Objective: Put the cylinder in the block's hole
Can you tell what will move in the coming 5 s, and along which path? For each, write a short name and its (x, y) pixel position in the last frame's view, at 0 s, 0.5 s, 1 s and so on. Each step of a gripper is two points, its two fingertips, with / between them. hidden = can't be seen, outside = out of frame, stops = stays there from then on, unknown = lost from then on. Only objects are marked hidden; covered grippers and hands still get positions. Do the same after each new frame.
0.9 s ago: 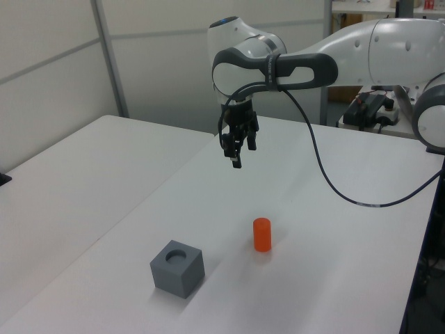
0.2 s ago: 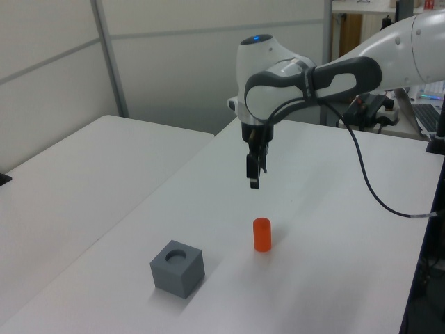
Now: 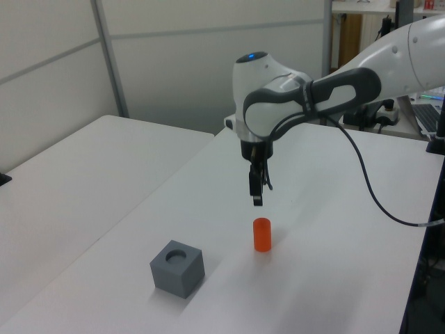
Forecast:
orange cylinder: (262, 235) (262, 235) (262, 235) (261, 232) (229, 204) (191, 216) (174, 235) (173, 242) (175, 246) stops
gripper: (262, 183)/(258, 202) (254, 213)/(253, 235) (261, 218)/(262, 238) (261, 224)/(262, 236) (233, 196)/(230, 206) (195, 206)/(189, 217) (177, 225)/(171, 237) (175, 230)/(169, 242) (177, 235)/(172, 247) (181, 237)/(175, 251) (204, 195)/(194, 216)

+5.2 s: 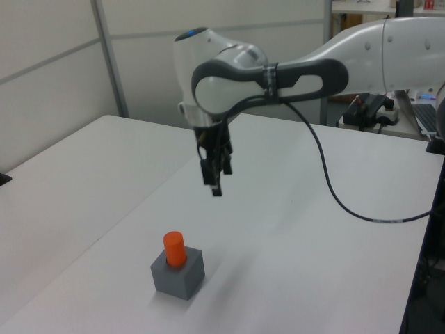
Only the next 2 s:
gripper: (228, 175)/(218, 196) (254, 152)/(242, 170) (257, 151)/(244, 169) (261, 146)/(248, 163) (261, 145)/(248, 162)

